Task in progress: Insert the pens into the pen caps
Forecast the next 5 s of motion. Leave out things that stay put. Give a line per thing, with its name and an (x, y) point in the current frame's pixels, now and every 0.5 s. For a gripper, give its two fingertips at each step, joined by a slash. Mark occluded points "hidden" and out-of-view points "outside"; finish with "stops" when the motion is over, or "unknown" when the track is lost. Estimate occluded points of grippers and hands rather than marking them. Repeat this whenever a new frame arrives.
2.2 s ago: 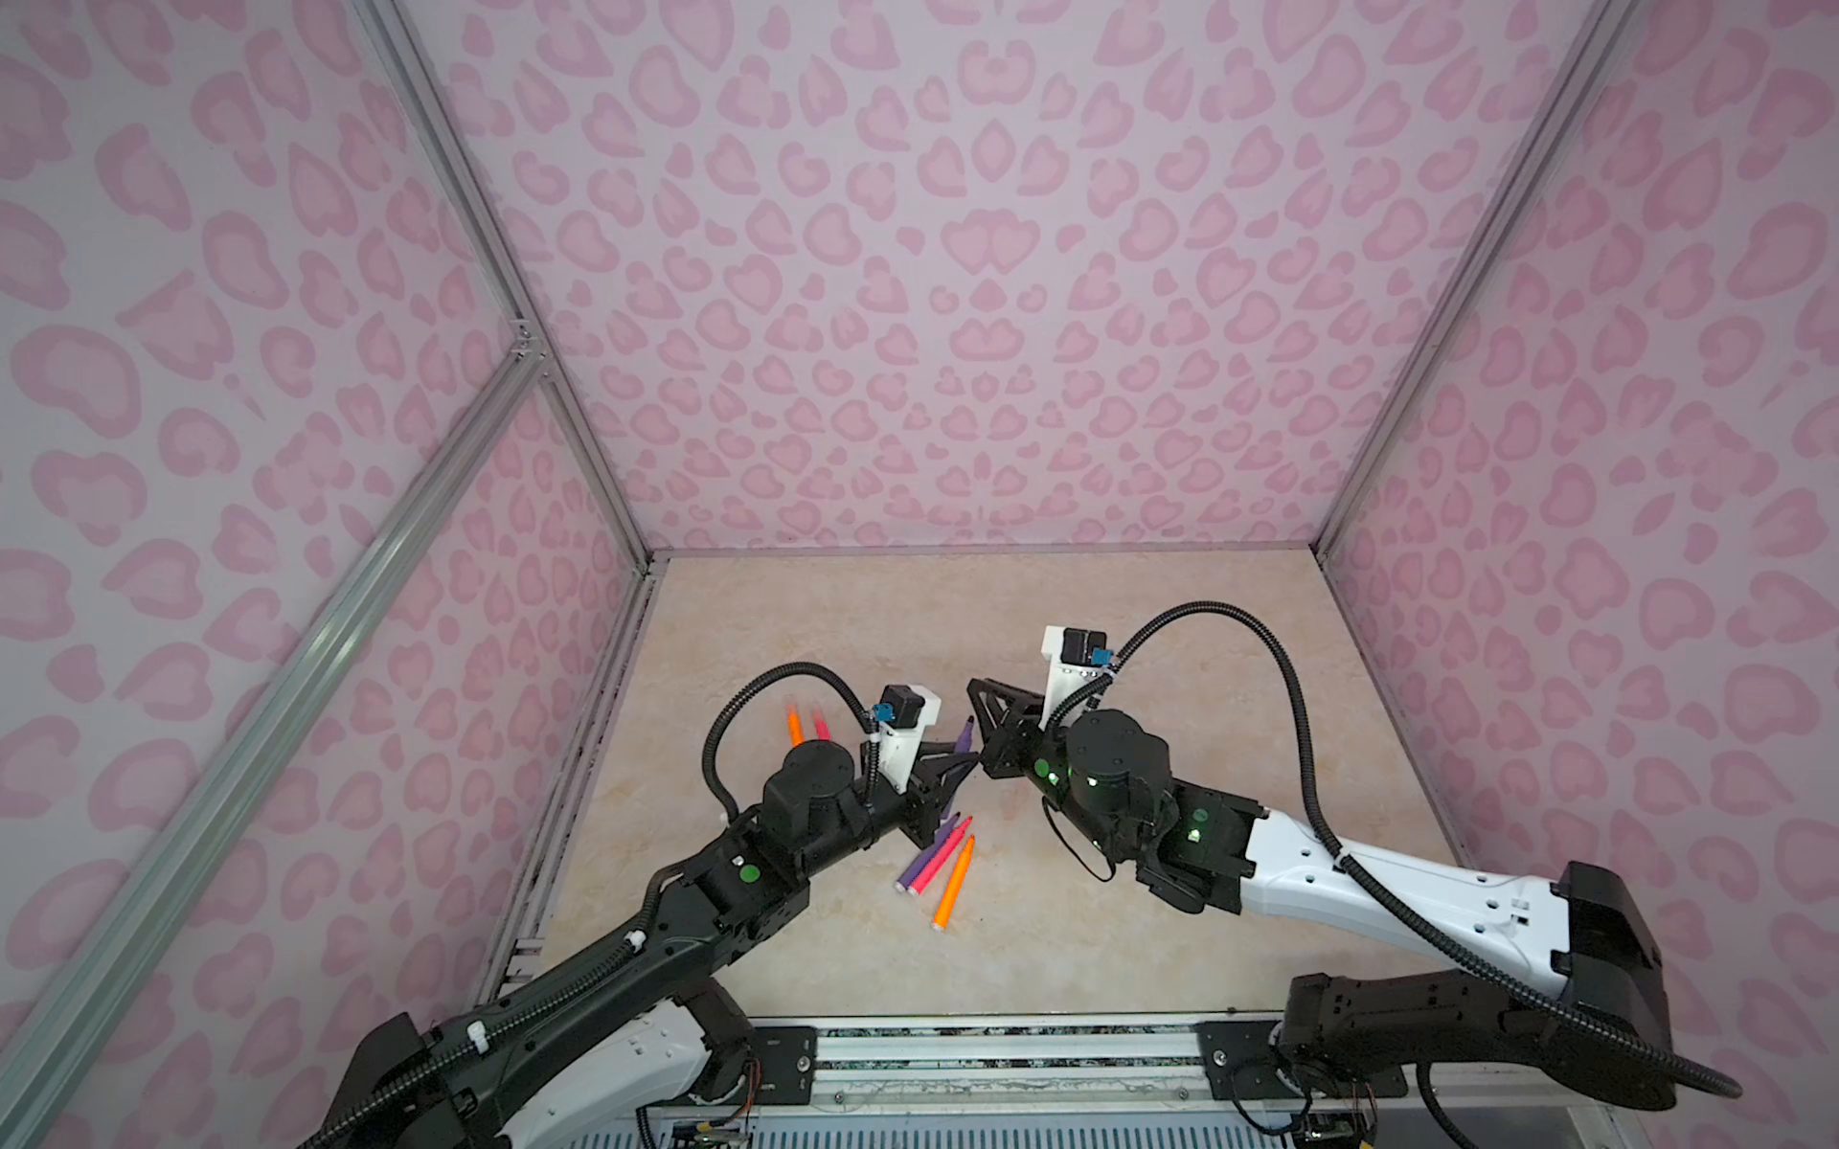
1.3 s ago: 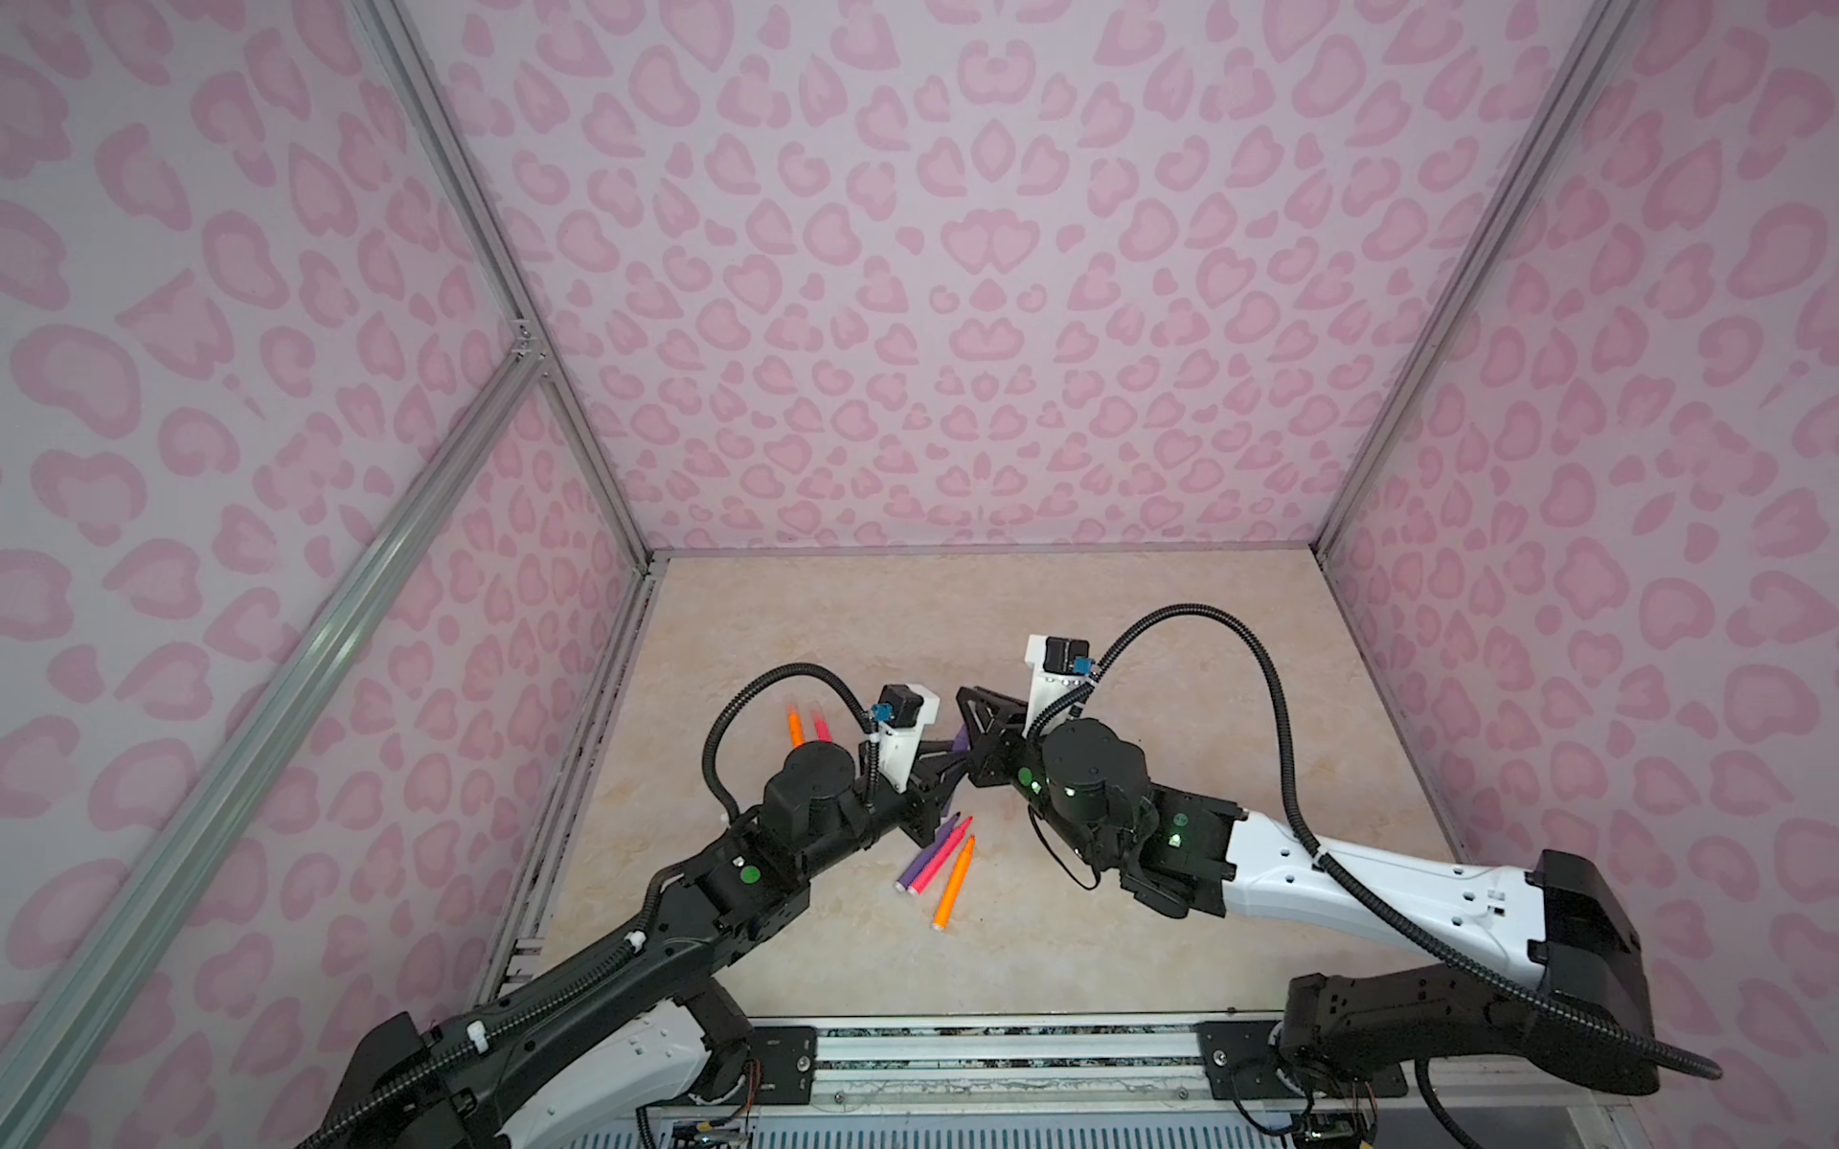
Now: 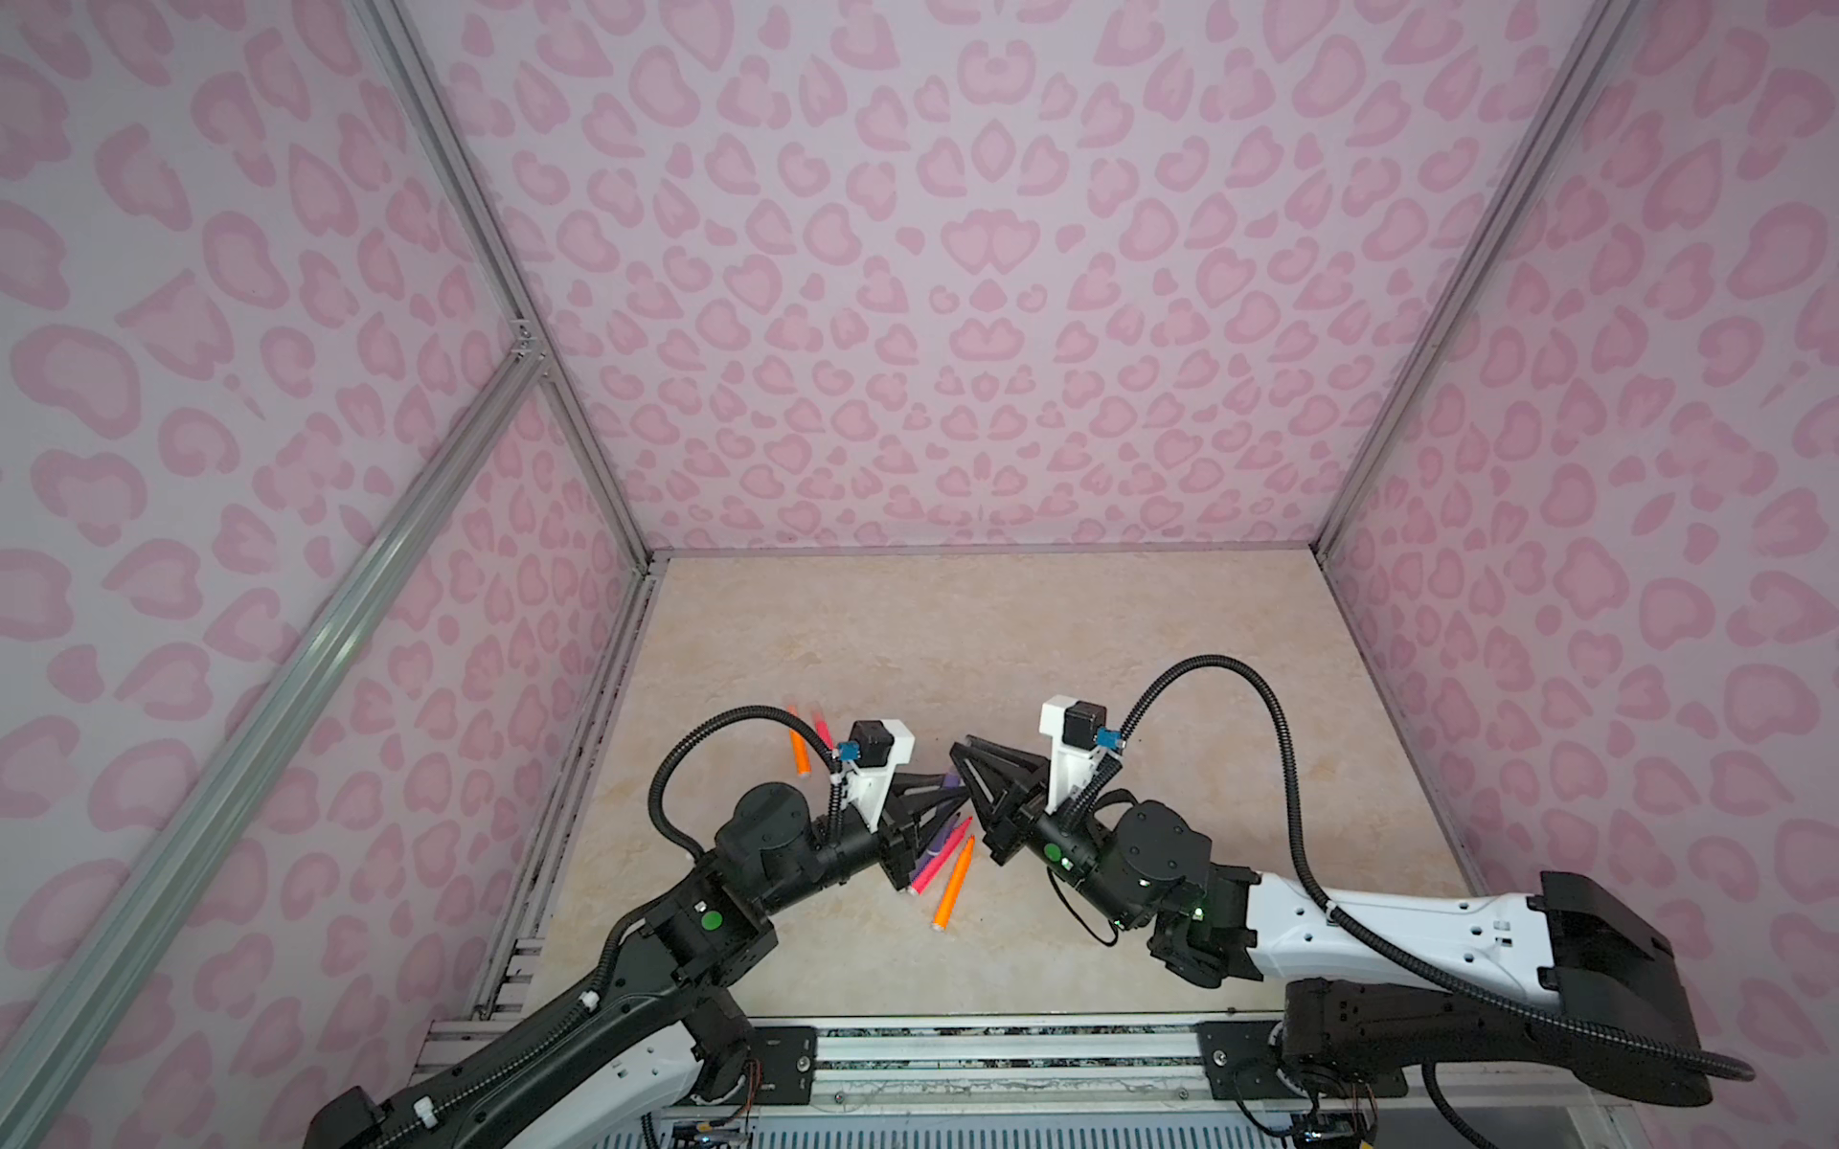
purple pen: (940, 810) (934, 790) (919, 778) (914, 778) (915, 778) (918, 783) (922, 798) (919, 804) hidden (923, 809) (928, 804)
clear pen cap: (960, 761) (951, 744) (937, 730) hidden hidden hidden hidden hidden hidden hidden hidden
robot's left gripper: (959, 779)/(966, 787) (955, 759)/(963, 767) (943, 748)/(951, 754) (939, 745)/(948, 751) (939, 747)/(948, 753) (937, 752)/(946, 759) (950, 772)/(958, 779) (930, 769)/(939, 776) (915, 773)/(925, 779) (949, 772)/(956, 778) (927, 762)/(936, 769)
robot's right gripper: (952, 751)/(961, 746) (962, 725)/(1004, 707) (931, 695)/(973, 688) (914, 702)/(942, 697) (919, 695)/(935, 693) (924, 708)/(930, 707) (929, 734)/(934, 731) stops

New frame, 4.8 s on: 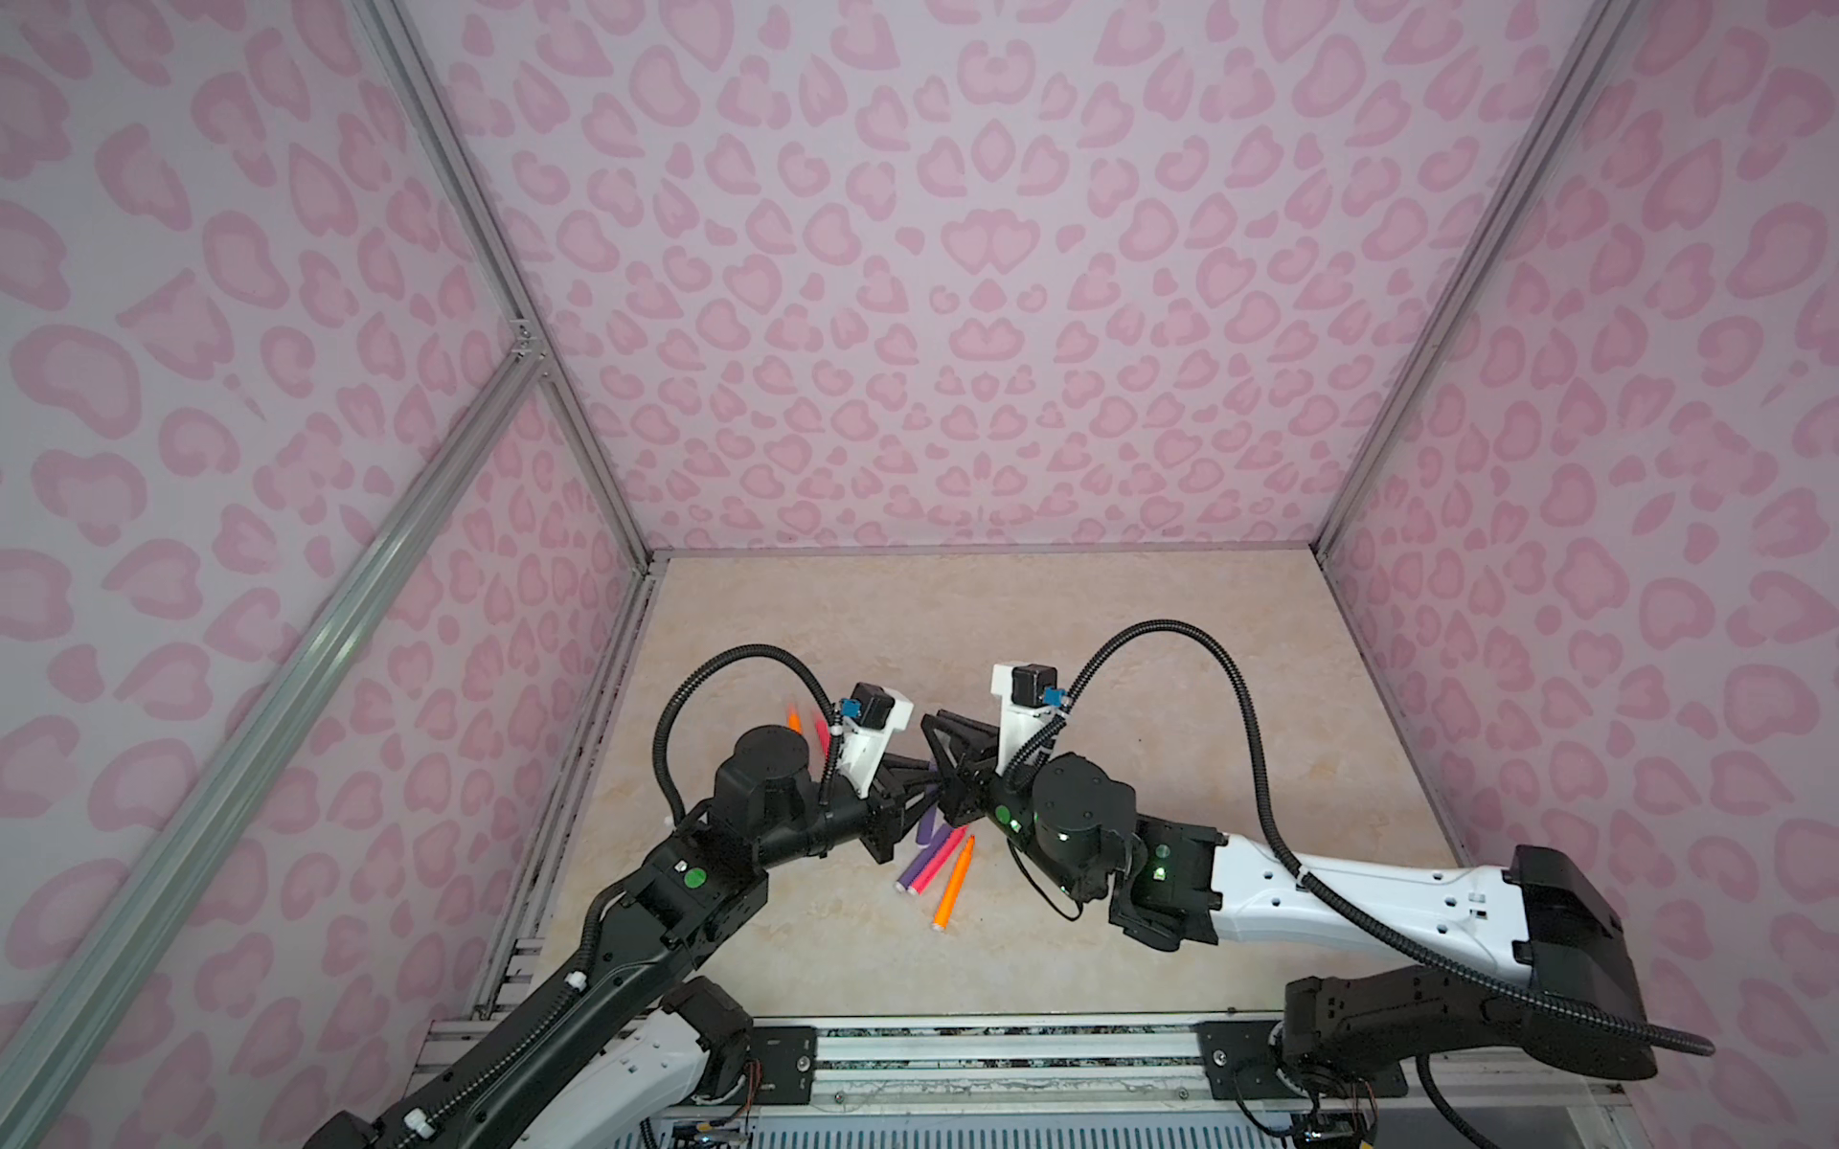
purple pen: (928, 804) hidden (919, 822) (906, 780) hidden (862, 750) (857, 751) stops
clear pen cap: hidden hidden hidden (914, 721) (856, 689) hidden hidden hidden hidden hidden (839, 715)
robot's left gripper: (942, 764)/(950, 771) (921, 763)/(931, 770) (932, 775)/(941, 782) (933, 764)/(941, 771) (856, 702)/(867, 702) (855, 725)/(865, 724) (852, 732)/(862, 731) (848, 734)/(858, 733) (833, 737)/(863, 733) (862, 741)/(895, 743) (891, 815)/(923, 826)
robot's right gripper: (924, 728)/(930, 727) (924, 733)/(931, 734) (926, 749)/(933, 748) (928, 731)/(936, 730) (981, 717)/(1028, 714) (1121, 695)/(1173, 714) (1199, 680)/(1254, 718) (1229, 667)/(1294, 709) (1244, 682)/(1305, 726) stops

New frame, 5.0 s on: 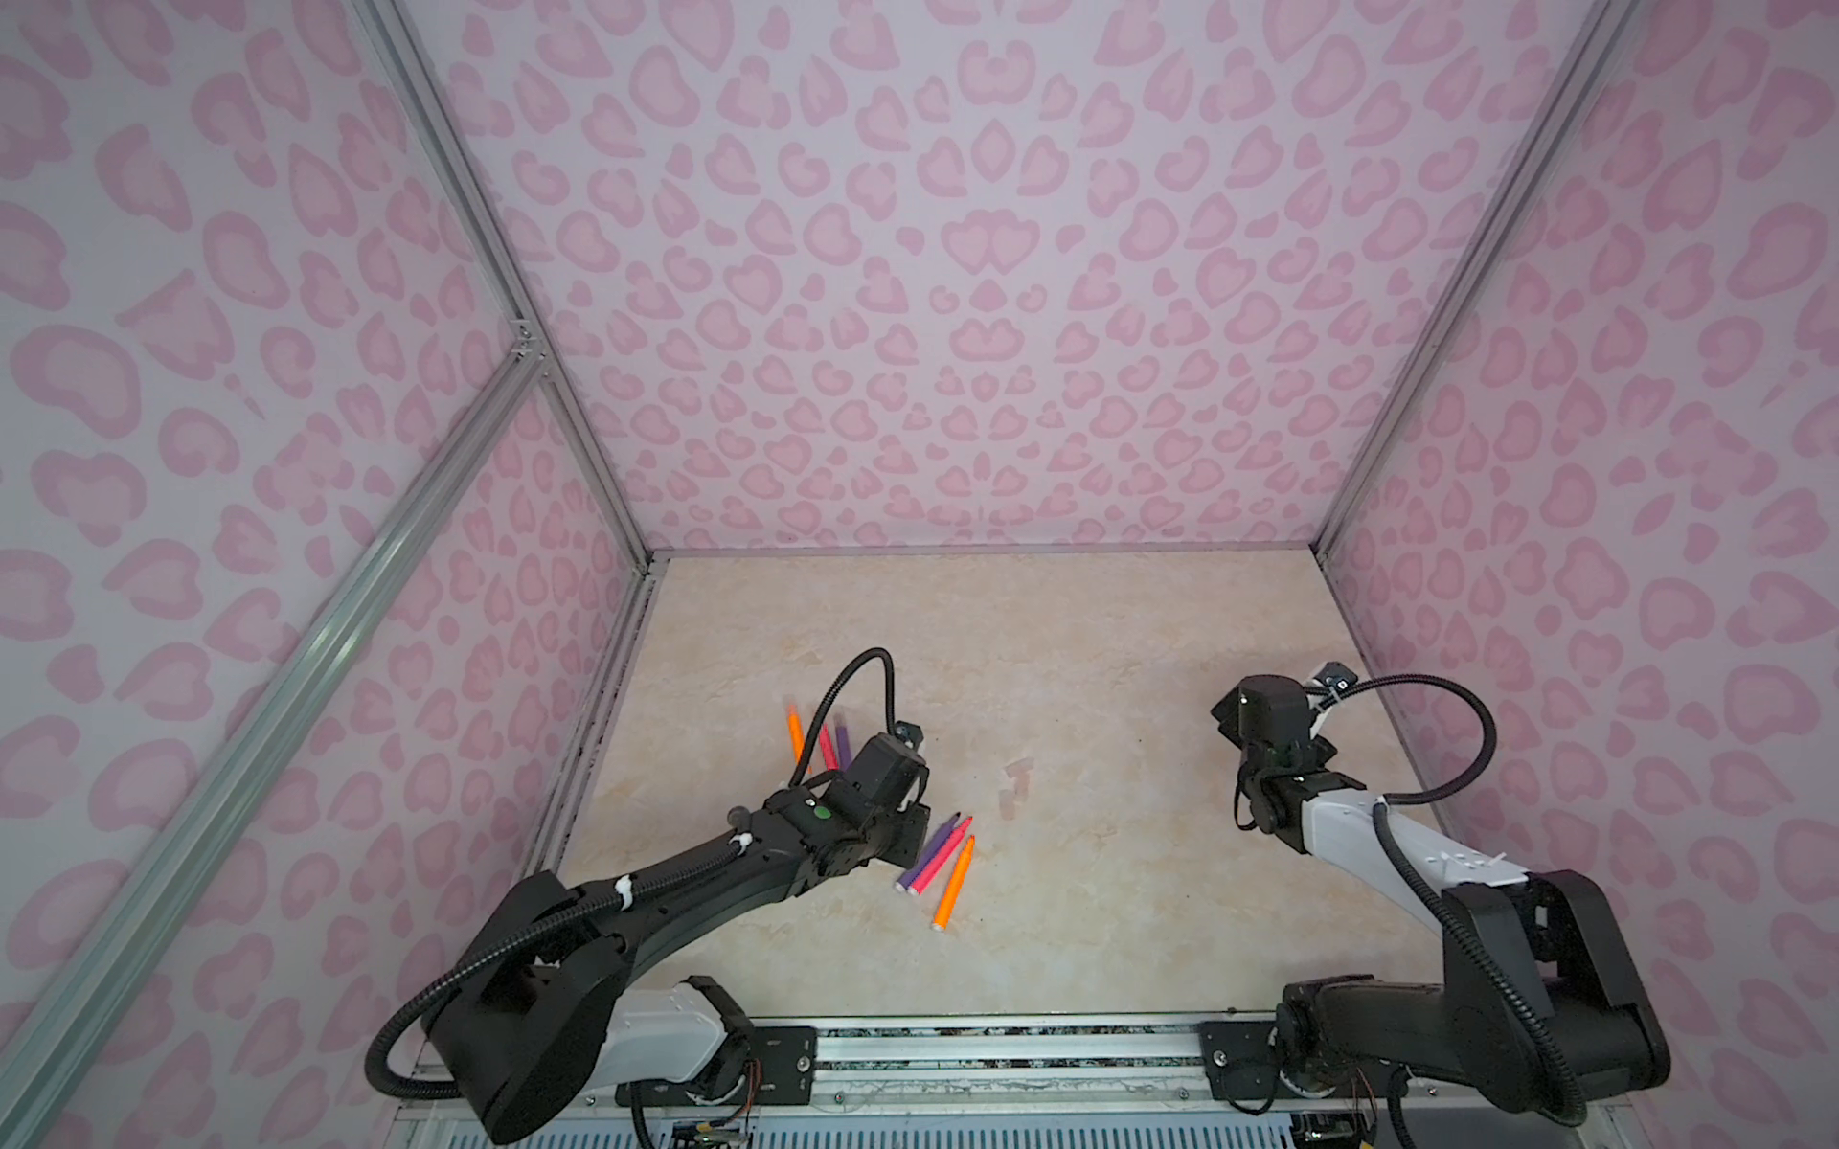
purple pen: (928, 850) (928, 850) (928, 850) (928, 850) (925, 850) hidden (960, 761) stops
robot's left gripper: (891, 815)/(923, 826) (916, 826)/(941, 838) (912, 830)/(937, 843) (916, 834)/(937, 846) (929, 838)/(933, 840) (911, 779)/(919, 783) (963, 745)/(970, 751) (968, 747)/(975, 754) (974, 749)/(981, 755) stops
robot's right gripper: (1248, 689)/(1301, 732) (1242, 689)/(1294, 730) (1241, 690)/(1293, 730) (1240, 693)/(1293, 732) (1240, 693)/(1293, 732) (1240, 682)/(1290, 721) (1064, 694)/(1112, 702) (972, 744)/(1011, 737) (962, 728)/(986, 725) stops

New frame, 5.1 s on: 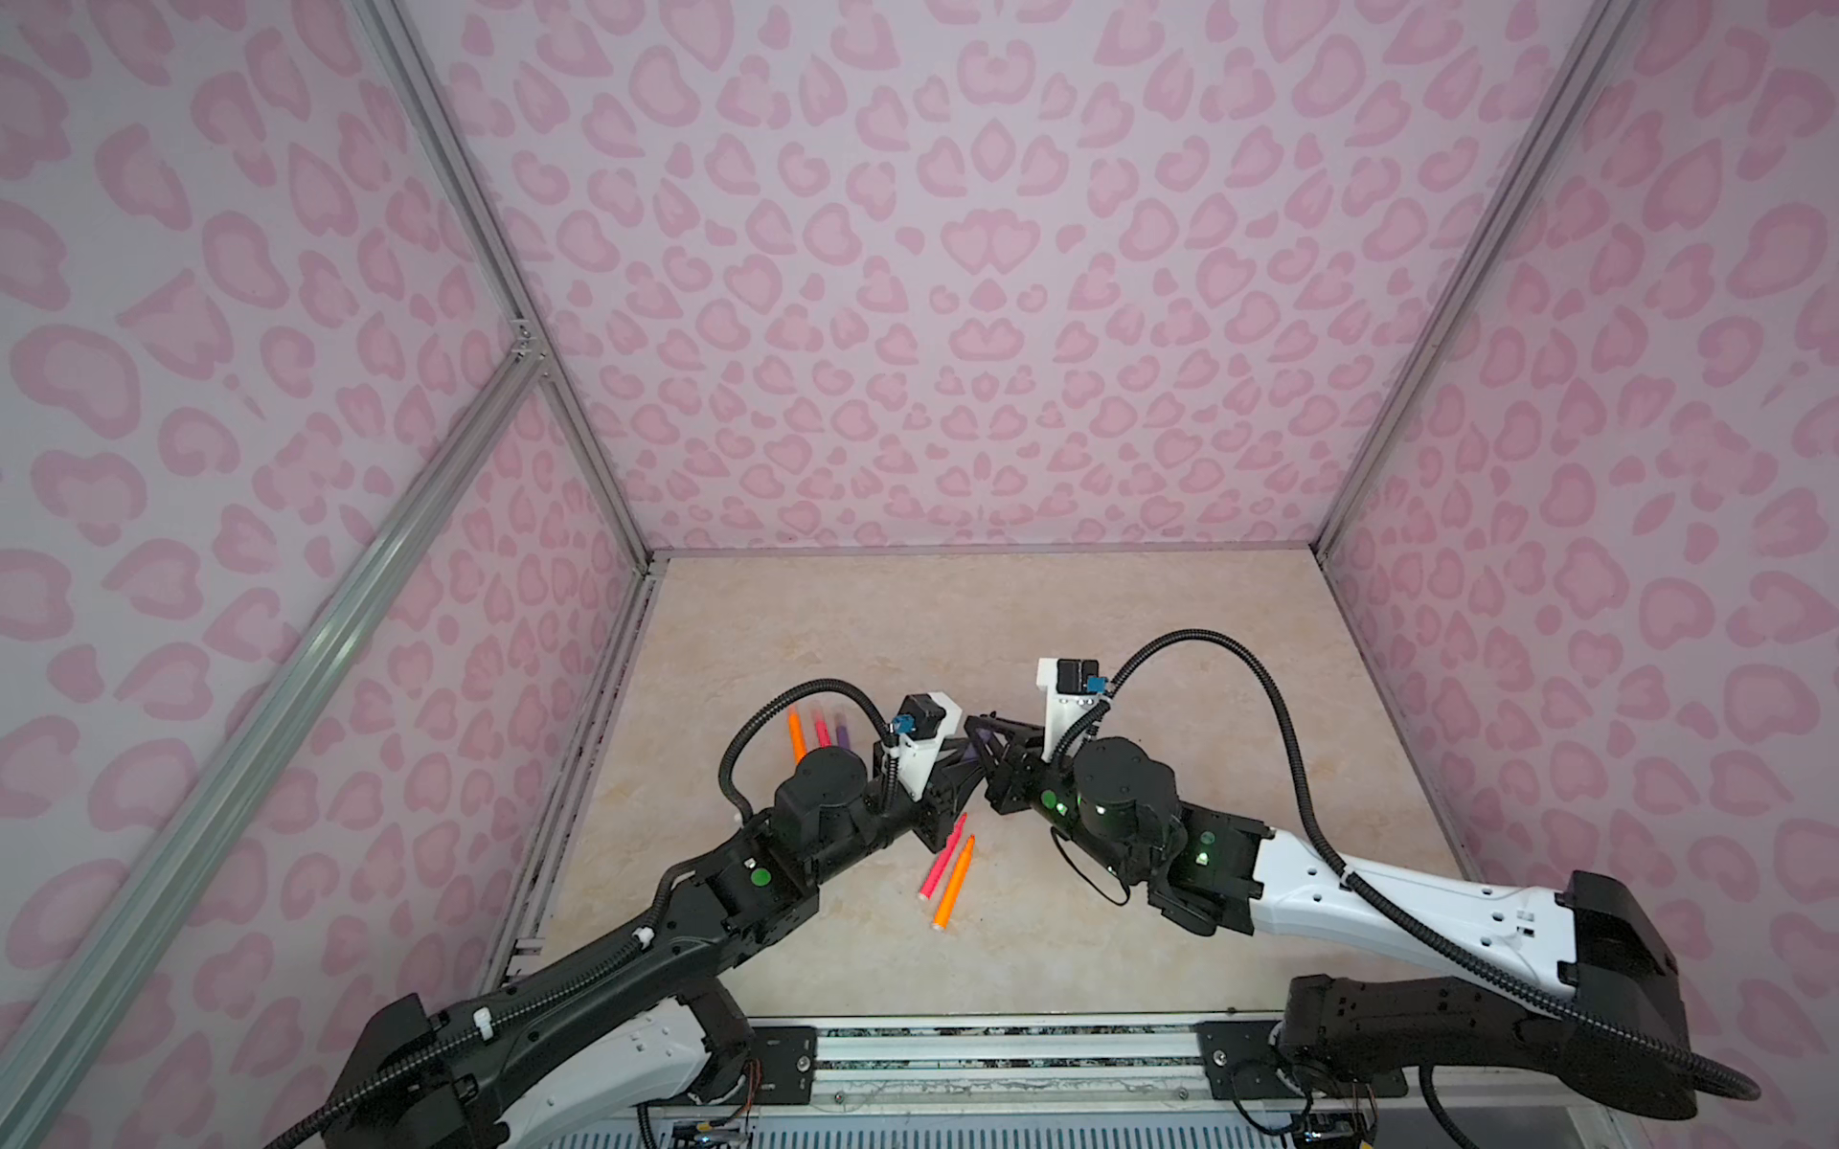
purple pen: (963, 767) (960, 767) (897, 727) (848, 721) (845, 721) (845, 721) (848, 721) (850, 722) (899, 736) (968, 754) (982, 761)
clear pen cap: hidden hidden (954, 781) (954, 781) hidden hidden hidden hidden hidden (1060, 694) (1018, 685)
robot's left gripper: (977, 745)/(994, 761) (982, 747)/(988, 754) (901, 711)/(912, 714) (843, 708)/(854, 707) (840, 709)/(851, 708) (843, 709)/(854, 708) (844, 710)/(855, 709) (847, 710)/(858, 710) (892, 714)/(903, 716) (989, 747)/(997, 754) (1002, 755)/(1010, 762)
robot's right gripper: (969, 722)/(976, 721) (964, 726)/(972, 725) (985, 729)/(1020, 727) (1019, 746)/(1045, 747) (994, 787)/(1012, 785) (998, 799)/(1015, 797) (1000, 800)/(1016, 798) (1004, 799)/(1013, 798) (1025, 740)/(1033, 740) (1065, 682)/(1071, 684) (1020, 672)/(1026, 672)

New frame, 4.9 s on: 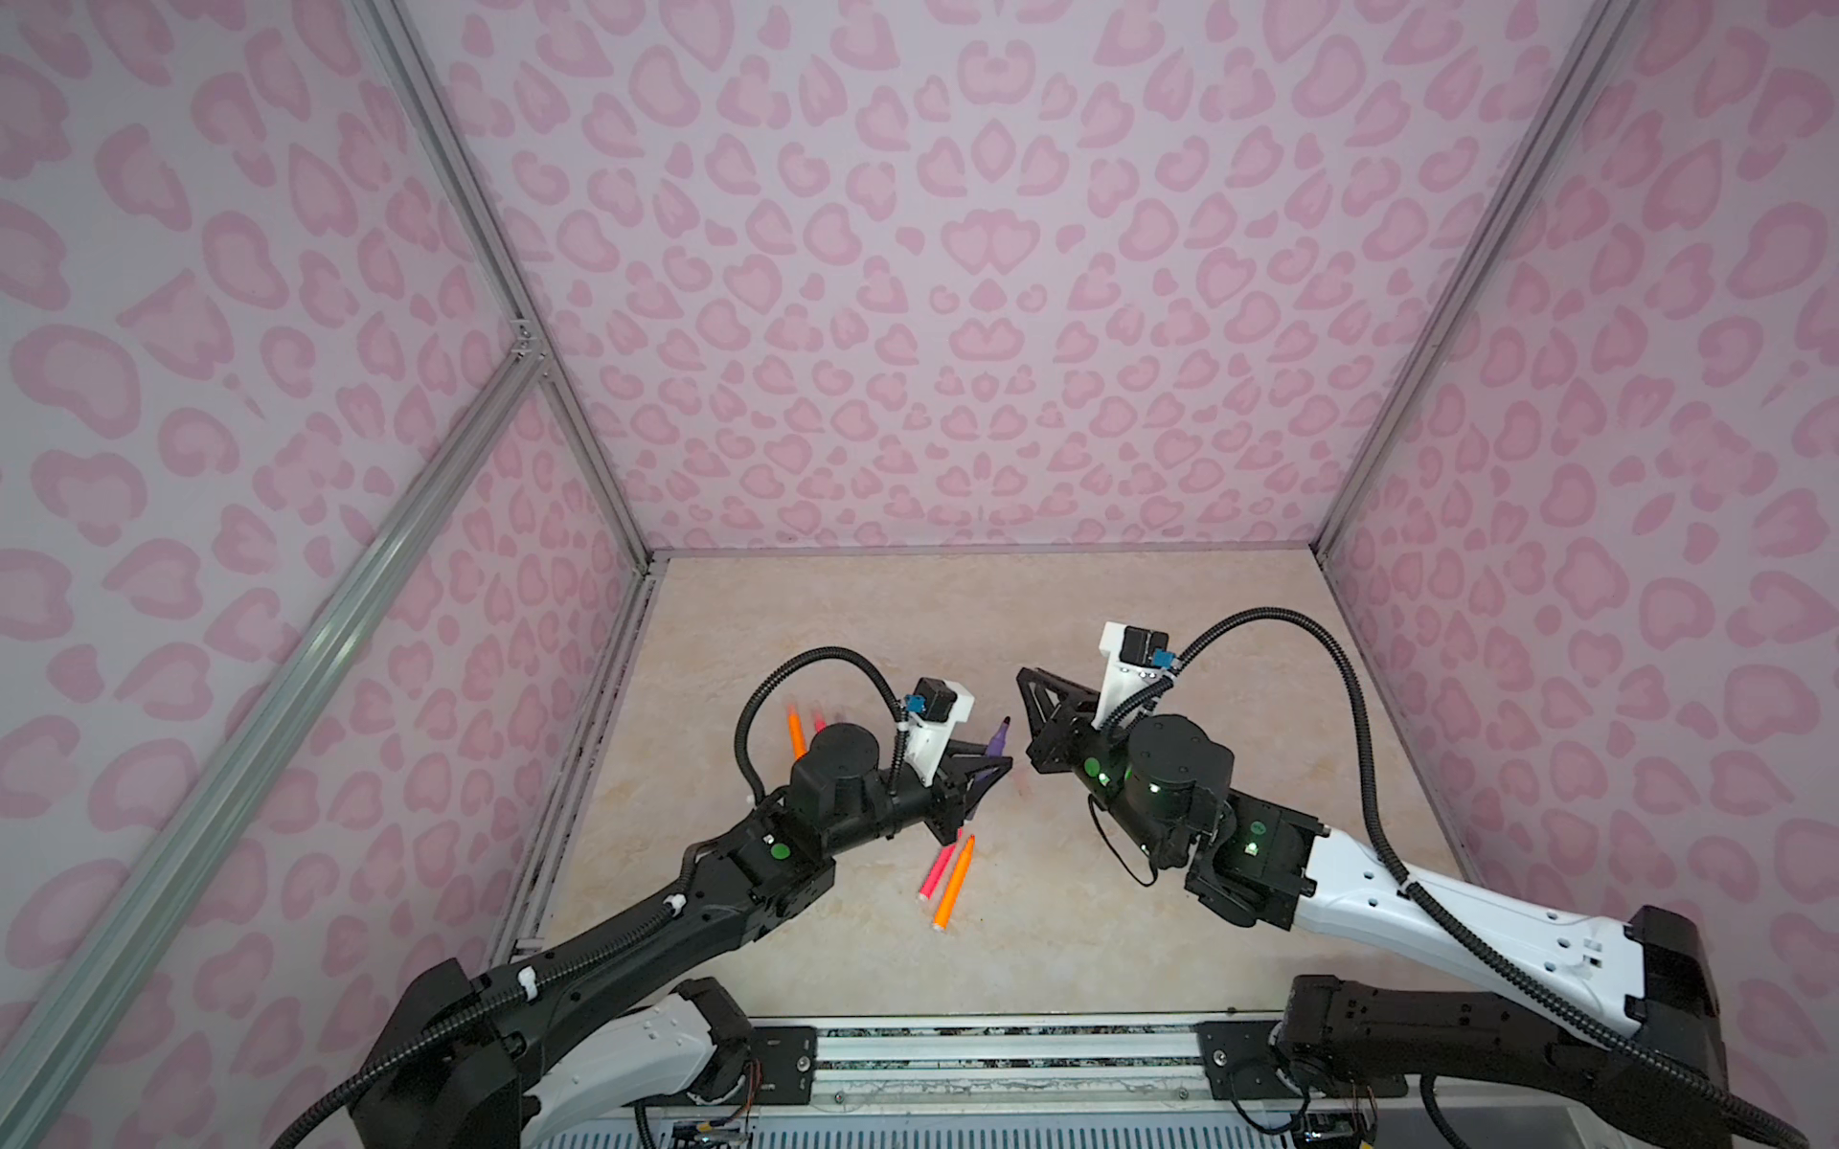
purple pen: (983, 761) (977, 758) (977, 758) (975, 762) (968, 778) (965, 786) (968, 773) (956, 765) (949, 764) stops
clear pen cap: (1020, 684) (1006, 692) (999, 697) (995, 708) (990, 728) (988, 735) (991, 728) (976, 719) hidden hidden hidden
robot's left gripper: (1003, 755)/(1010, 763) (998, 749)/(1005, 757) (997, 749)/(1004, 757) (993, 747)/(1001, 755) (988, 763)/(995, 771) (989, 775)/(996, 783) (992, 761)/(998, 769) (974, 742)/(983, 750) (968, 739)/(977, 746) (964, 737)/(973, 744) (945, 745)/(955, 751)
robot's right gripper: (1024, 672)/(1030, 673) (1008, 681)/(1015, 682) (1001, 678)/(1007, 678) (993, 694)/(999, 694) (986, 716)/(992, 716) (987, 738)/(995, 734) (992, 735)/(1027, 724) (969, 685)/(1017, 682) (949, 667)/(978, 665) (952, 676)/(954, 676) (942, 689)/(950, 690)

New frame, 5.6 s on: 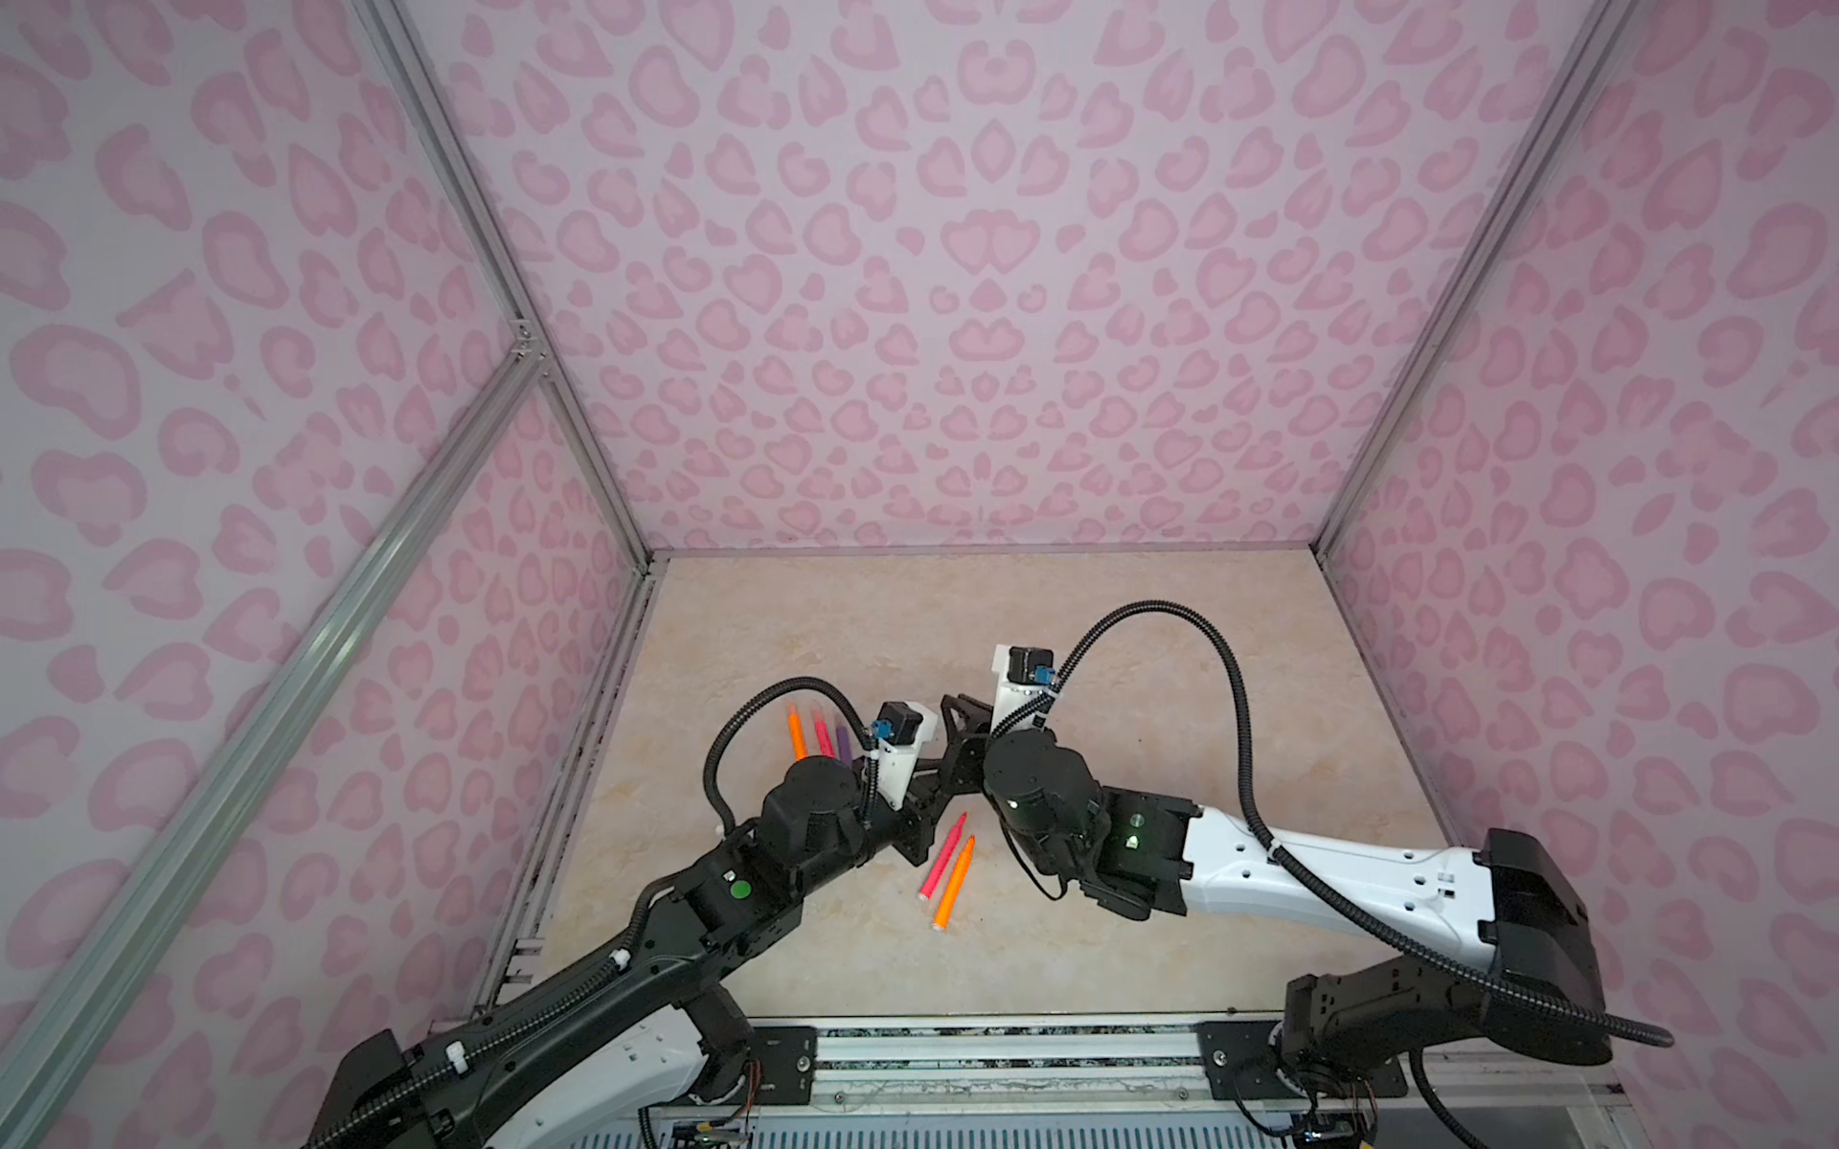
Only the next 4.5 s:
purple pen: (940, 784) (934, 795) (929, 805) (928, 804) (911, 759) (892, 735) (879, 745) stops
clear pen cap: hidden hidden hidden hidden (899, 684) hidden hidden hidden hidden (874, 712)
robot's left gripper: (954, 761)/(963, 767) (976, 792)/(981, 800) (961, 790)/(968, 798) (941, 796)/(949, 804) (919, 723)/(929, 727) (880, 720)/(891, 718) (871, 741)/(881, 739) (862, 741)/(890, 737) (867, 724)/(908, 723) (937, 816)/(971, 830)
robot's right gripper: (943, 707)/(950, 707) (955, 737)/(960, 735) (944, 739)/(951, 739) (935, 749)/(942, 750) (958, 729)/(1002, 726) (1027, 719)/(1074, 722) (1009, 727)/(1055, 729) (1013, 729)/(1059, 731) (1127, 686)/(1175, 702) (1274, 722)/(1324, 757)

